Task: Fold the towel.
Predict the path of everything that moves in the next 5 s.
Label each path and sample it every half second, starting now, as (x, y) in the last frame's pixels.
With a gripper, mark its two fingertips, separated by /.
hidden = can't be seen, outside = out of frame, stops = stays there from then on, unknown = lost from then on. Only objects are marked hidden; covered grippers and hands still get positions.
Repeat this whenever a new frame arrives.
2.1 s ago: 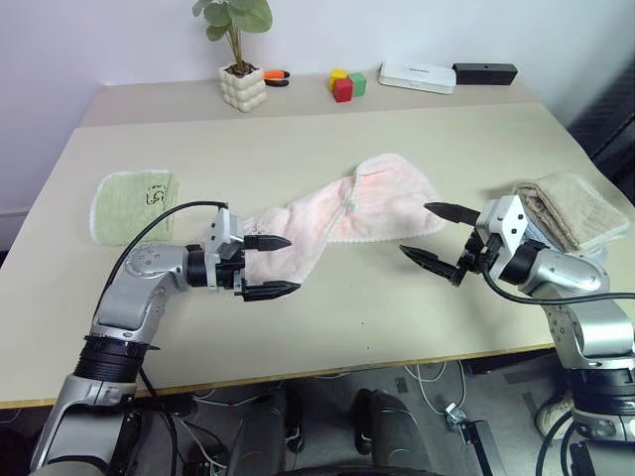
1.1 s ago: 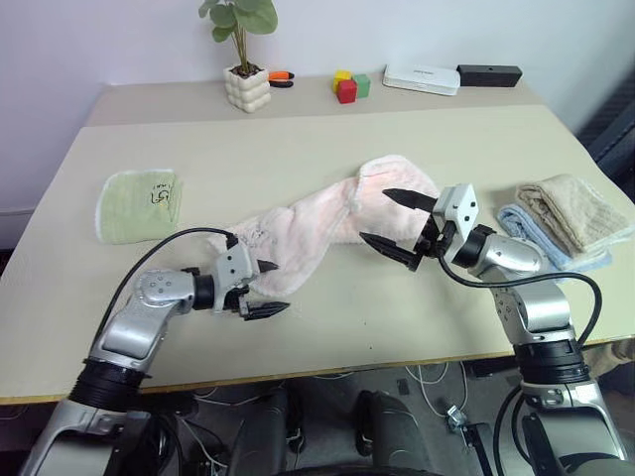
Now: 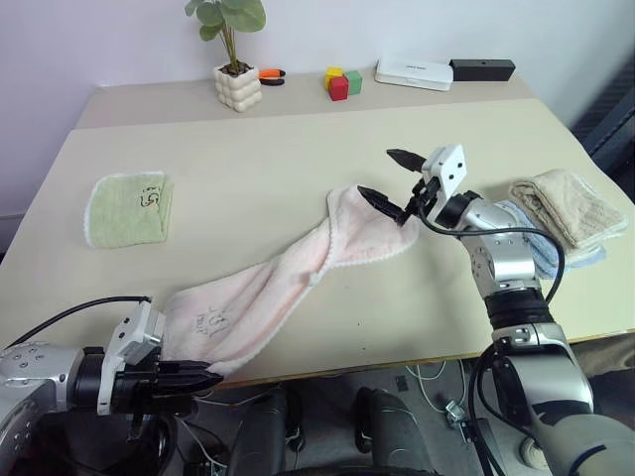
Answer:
pink towel: (288, 281) (298, 272) (300, 271) (309, 272) (321, 281) (326, 279) (326, 279) (326, 279) (321, 221) (319, 142) (323, 145)
left gripper: (214, 365)/(224, 378) (239, 334)/(249, 344) (249, 328)/(259, 338) (249, 322)/(258, 331) (251, 307)/(260, 316) (251, 306)/(260, 315) (252, 314)/(262, 323) (252, 315)/(262, 324) (220, 207)/(229, 213) (198, 104)/(206, 107) (202, 125)/(211, 130)
right gripper: (386, 151)/(357, 186) (357, 151)/(329, 170) (354, 186)/(335, 208) (384, 223)/(379, 226) (395, 242)/(387, 251) (426, 181)/(407, 219) (397, 200)/(382, 233) (399, 223)/(392, 237) (430, 149)/(425, 153) (460, 81)/(454, 85) (463, 106)/(454, 119)

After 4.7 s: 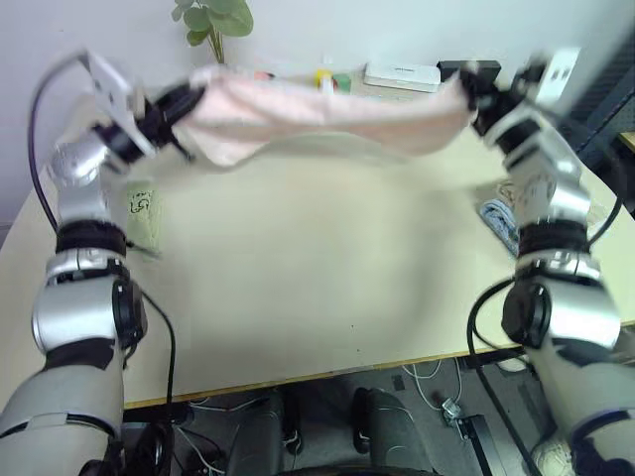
pink towel: (319, 115) (325, 166) (330, 216) (331, 228) (330, 233) (327, 250) (325, 252) (325, 244) stops
left gripper: (197, 83)/(206, 87) (205, 153)/(214, 159) (213, 223)/(223, 231) (215, 244)/(225, 252) (210, 254)/(220, 262) (195, 261)/(206, 268) (195, 248)/(205, 254) (203, 222)/(213, 227) (203, 213)/(220, 225) (203, 204)/(227, 227) (234, 163)/(249, 173)
right gripper: (465, 69)/(459, 73) (462, 130)/(450, 149) (458, 191)/(440, 225) (446, 228)/(437, 250) (448, 252)/(442, 261) (463, 271)/(456, 281) (460, 255)/(453, 264) (446, 215)/(440, 223) (443, 214)/(434, 226) (440, 208)/(428, 228) (429, 174)/(418, 186)

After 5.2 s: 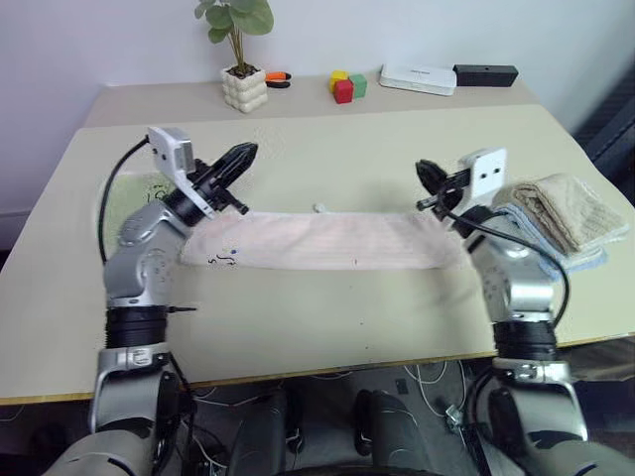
pink towel: (323, 240) (323, 240) (323, 240) (323, 240) (328, 239) (340, 237) (321, 237) (308, 240) stops
left gripper: (250, 144)/(258, 145) (240, 201)/(246, 201) (220, 205)/(240, 209) (235, 201)/(254, 224) (247, 201)/(259, 235) (241, 209)/(255, 242) (241, 206)/(255, 241) (239, 206)/(254, 241) (237, 209)/(252, 244) (235, 218)/(252, 239) (217, 262)/(227, 257)
right gripper: (423, 160)/(416, 164) (425, 207)/(419, 209) (459, 212)/(438, 206) (458, 248)/(453, 238) (460, 256)/(456, 245) (468, 243)/(469, 234) (399, 232)/(390, 234) (353, 251)/(344, 257) (327, 245)/(307, 281) (342, 193)/(337, 198) (339, 202)/(334, 206)

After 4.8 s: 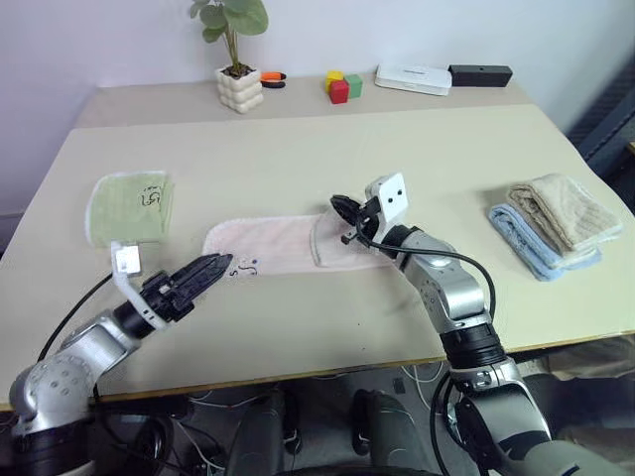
pink towel: (308, 242) (308, 242) (308, 242) (310, 241) (321, 237) (341, 233) (367, 235) (367, 239) stops
left gripper: (220, 254)/(233, 256) (212, 275)/(218, 259) (214, 271)/(214, 253) (216, 256)/(214, 246) (256, 230)/(257, 224) (332, 218)/(337, 214) (409, 246)/(417, 248) (414, 249)/(434, 266) (402, 205)/(425, 220) (355, 181)/(382, 187) (338, 194)/(358, 196)
right gripper: (335, 195)/(330, 199) (344, 212)/(339, 215) (348, 219)/(343, 221) (349, 219)/(344, 221) (365, 201)/(360, 203) (419, 174)/(412, 178) (496, 159)/(489, 163) (485, 160)/(478, 163) (462, 161)/(442, 180) (428, 164)/(395, 187) (397, 183)/(375, 195)

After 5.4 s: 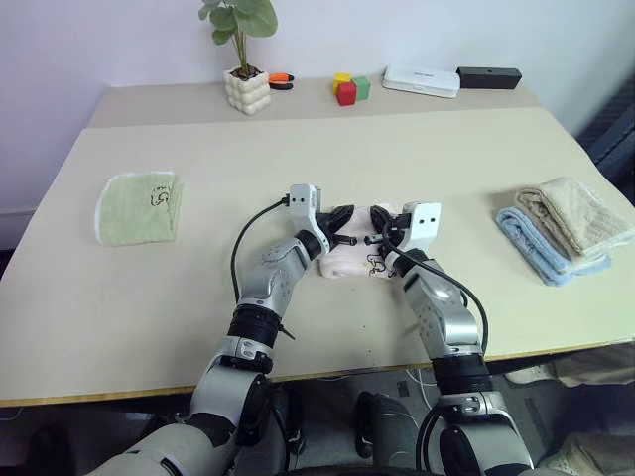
pink towel: (370, 241) (370, 241) (368, 242) (368, 242) (378, 241) (385, 237) (320, 191) (206, 132) (130, 121) (121, 167) (129, 194)
left gripper: (348, 206)/(354, 205) (323, 208)/(334, 209) (297, 213)/(319, 218) (320, 260)/(329, 254) (344, 247)/(353, 242) (354, 236)/(362, 232) (300, 191)/(303, 185) (200, 131)/(199, 124) (124, 119)/(122, 111) (116, 179)/(114, 171) (129, 216)/(127, 205)
right gripper: (376, 205)/(370, 208) (402, 195)/(392, 200) (426, 167)/(409, 177) (426, 202)/(400, 239) (428, 199)/(401, 237) (431, 199)/(403, 237) (423, 204)/(398, 244) (408, 206)/(386, 247) (401, 206)/(381, 248) (400, 204)/(380, 245) (401, 201)/(382, 242)

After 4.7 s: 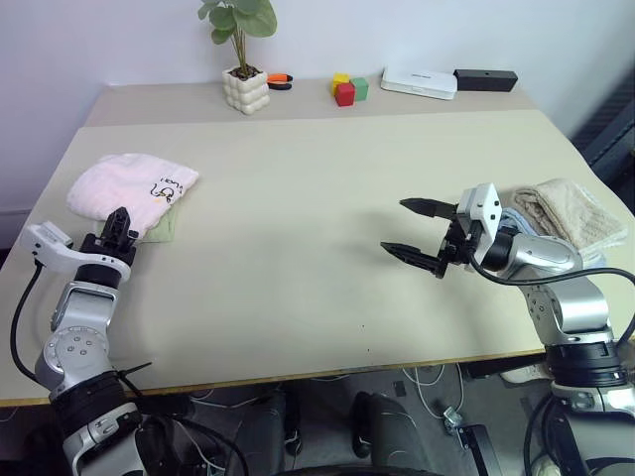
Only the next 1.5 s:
left gripper: (125, 215)/(123, 207) (131, 217)/(129, 204) (217, 227)/(227, 219) (262, 195)/(287, 213)
right gripper: (399, 201)/(380, 243) (402, 201)/(383, 241) (409, 199)/(390, 238) (426, 191)/(404, 232)

